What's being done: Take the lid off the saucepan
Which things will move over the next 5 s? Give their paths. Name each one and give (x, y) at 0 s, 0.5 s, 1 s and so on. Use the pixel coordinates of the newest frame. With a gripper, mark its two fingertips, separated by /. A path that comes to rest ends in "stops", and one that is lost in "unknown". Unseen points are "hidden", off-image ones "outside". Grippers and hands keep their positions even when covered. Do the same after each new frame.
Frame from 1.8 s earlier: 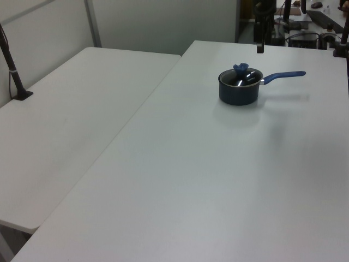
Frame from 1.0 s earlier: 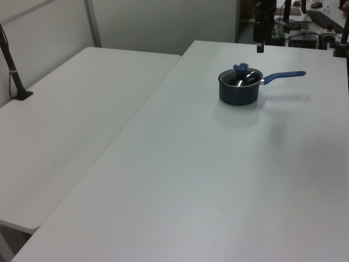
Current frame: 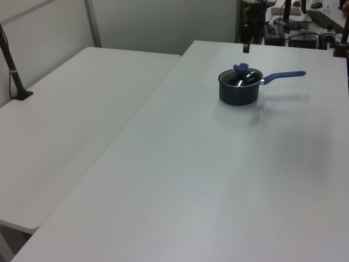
gripper: (256, 44)/(246, 53) (246, 50)/(235, 59) (247, 53)/(237, 62) (247, 57)/(237, 66) (246, 62)/(236, 71) (245, 65)/(236, 74) (244, 69)/(237, 76) (242, 60)/(235, 66) (244, 49)/(238, 56) (243, 57)/(237, 64) (245, 54)/(238, 63)

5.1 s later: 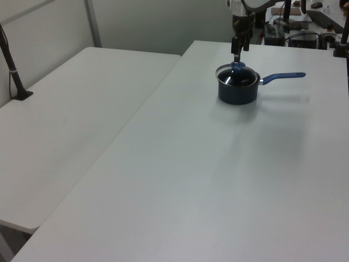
gripper: (246, 52)/(237, 62) (250, 49)/(240, 59) (251, 47)/(242, 57) (246, 53)/(238, 64) (243, 59)/(235, 69) (241, 61)/(235, 72) (240, 65)/(235, 74) (240, 66)/(236, 74) (240, 65)/(236, 72) (242, 58)/(238, 67) (240, 63)/(237, 72)

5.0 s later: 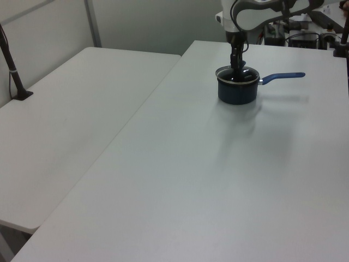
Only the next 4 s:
glass lid with blue knob: (237, 74) (239, 76) (238, 99) (240, 112) (236, 122) (238, 129) (238, 132) stops
gripper: (240, 63)/(237, 72) (240, 63)/(239, 72) (239, 86)/(237, 96) (241, 100)/(239, 111) (238, 109)/(234, 120) (240, 115)/(236, 127) (241, 119)/(237, 132) (238, 107)/(231, 125) (239, 83)/(228, 97)

